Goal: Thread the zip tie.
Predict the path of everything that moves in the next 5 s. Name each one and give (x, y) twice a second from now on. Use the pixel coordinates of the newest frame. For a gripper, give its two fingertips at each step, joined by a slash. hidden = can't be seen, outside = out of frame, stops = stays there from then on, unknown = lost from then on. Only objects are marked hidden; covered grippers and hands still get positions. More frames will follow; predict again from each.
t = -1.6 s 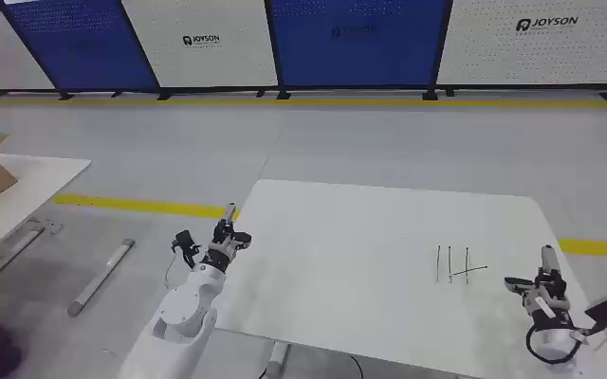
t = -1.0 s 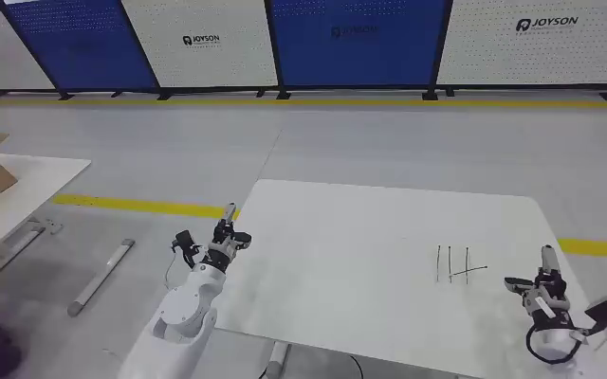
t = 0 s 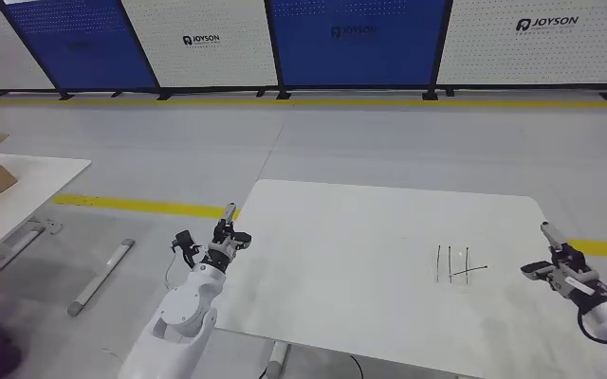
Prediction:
black zip tie: (469, 270) (469, 270) (469, 270) (469, 270) (469, 270) (469, 270) (469, 270) (469, 270) (469, 270) (476, 267) (487, 262)
robot's right gripper: (545, 224)/(528, 265) (543, 221)/(532, 263) (499, 236)/(514, 276) (495, 236)/(514, 272) (470, 242)/(502, 271) (468, 244)/(499, 273) (472, 249)/(498, 275) (474, 255)/(491, 273) (475, 260)/(487, 272) (482, 265)/(482, 266) (500, 255)/(501, 255)

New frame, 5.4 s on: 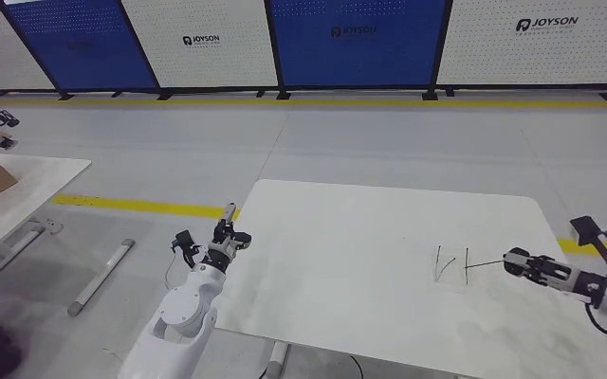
black zip tie: (487, 263) (445, 242) (433, 225) (399, 223) (394, 223) (393, 223) (371, 240) (365, 244) (358, 249) (351, 254) (350, 255)
robot's left gripper: (244, 233)/(232, 201) (244, 233)/(232, 201) (244, 233)/(232, 201) (244, 233)/(232, 201) (292, 251)/(295, 229) (299, 251)/(304, 230) (327, 270)/(338, 255) (331, 270)/(340, 255) (348, 260)/(361, 244) stops
robot's right gripper: (502, 257)/(502, 257) (454, 234)/(454, 234) (456, 223)/(456, 223) (409, 220)/(409, 221) (409, 220)/(409, 221) (409, 220)/(409, 221) (390, 236)/(390, 236) (380, 243)/(380, 243) (380, 243)/(380, 243) (366, 253)/(366, 253) (366, 253)/(366, 253)

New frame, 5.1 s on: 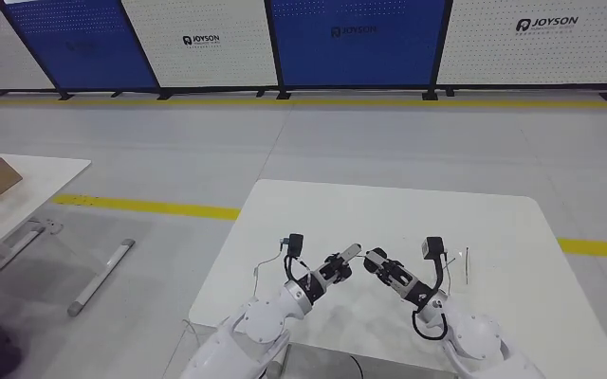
black zip tie: (350, 255) (350, 255) (350, 255) (351, 257) (350, 256) (350, 256) (350, 256) (340, 252) (328, 247) (307, 234) (292, 222)
robot's left gripper: (346, 262)/(361, 244) (347, 259)/(361, 240) (350, 255)/(360, 242) (358, 251)/(358, 250) (353, 257)/(361, 247) (358, 253)/(360, 251) (361, 252)/(362, 252) (342, 242)/(342, 241) (336, 245)/(336, 245) (312, 223)/(312, 223) (297, 220)/(296, 220)
robot's right gripper: (366, 253)/(366, 253) (366, 253)/(366, 253) (366, 253)/(366, 253) (366, 253)/(366, 253) (366, 253)/(366, 253) (366, 253)/(366, 253) (363, 256)/(363, 256) (387, 247)/(381, 265) (396, 250)/(388, 268) stops

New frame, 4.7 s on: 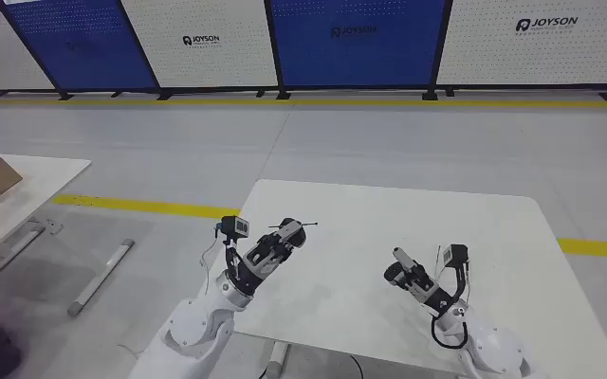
black zip tie: (293, 225) (291, 220) (307, 232) (327, 250) (335, 259) (335, 256) (328, 244) (318, 234) (322, 240) (329, 247) (331, 249)
robot's left gripper: (302, 220)/(301, 220) (299, 219)/(299, 219) (309, 225)/(309, 225) (341, 254)/(341, 254) (342, 254)/(342, 254) (347, 259)/(347, 259) (331, 234)/(331, 234) (324, 228)/(324, 228) (334, 240)/(334, 240) (338, 244)/(338, 244) (340, 247)/(340, 247)

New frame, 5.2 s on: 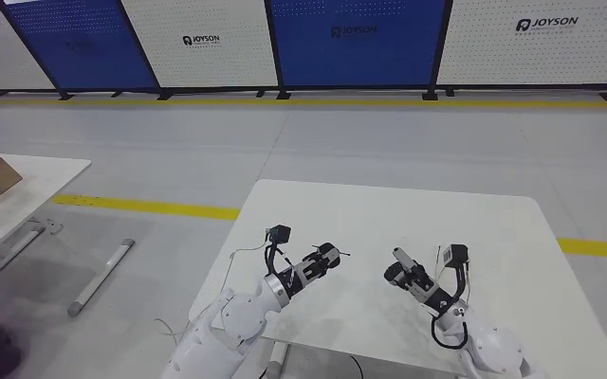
robot's right gripper: (396, 250)/(388, 268) (425, 241)/(431, 262) (439, 235)/(447, 263) (449, 248)/(484, 268) (447, 244)/(485, 265) (439, 259)/(485, 265) (442, 251)/(490, 259) (431, 245)/(478, 250) (429, 251)/(476, 256) (432, 254)/(468, 260) (443, 261)/(465, 266)

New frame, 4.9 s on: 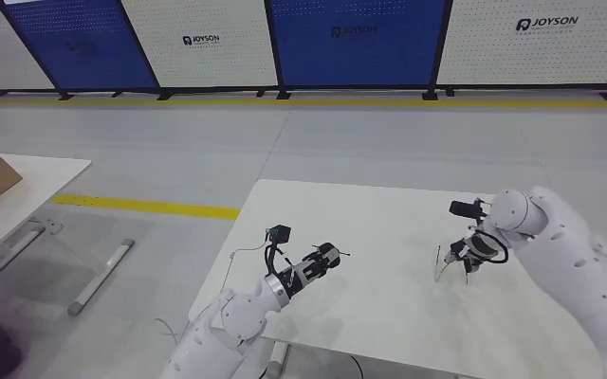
robot's right gripper: (443, 261)/(466, 266) (443, 263)/(462, 268) (439, 264)/(456, 268) (438, 265)/(454, 269) (446, 267)/(446, 267) (448, 262)/(449, 262) (450, 258)/(451, 258) (438, 260)/(457, 265) (440, 260)/(458, 264) (438, 258)/(453, 261) (434, 260)/(450, 263)

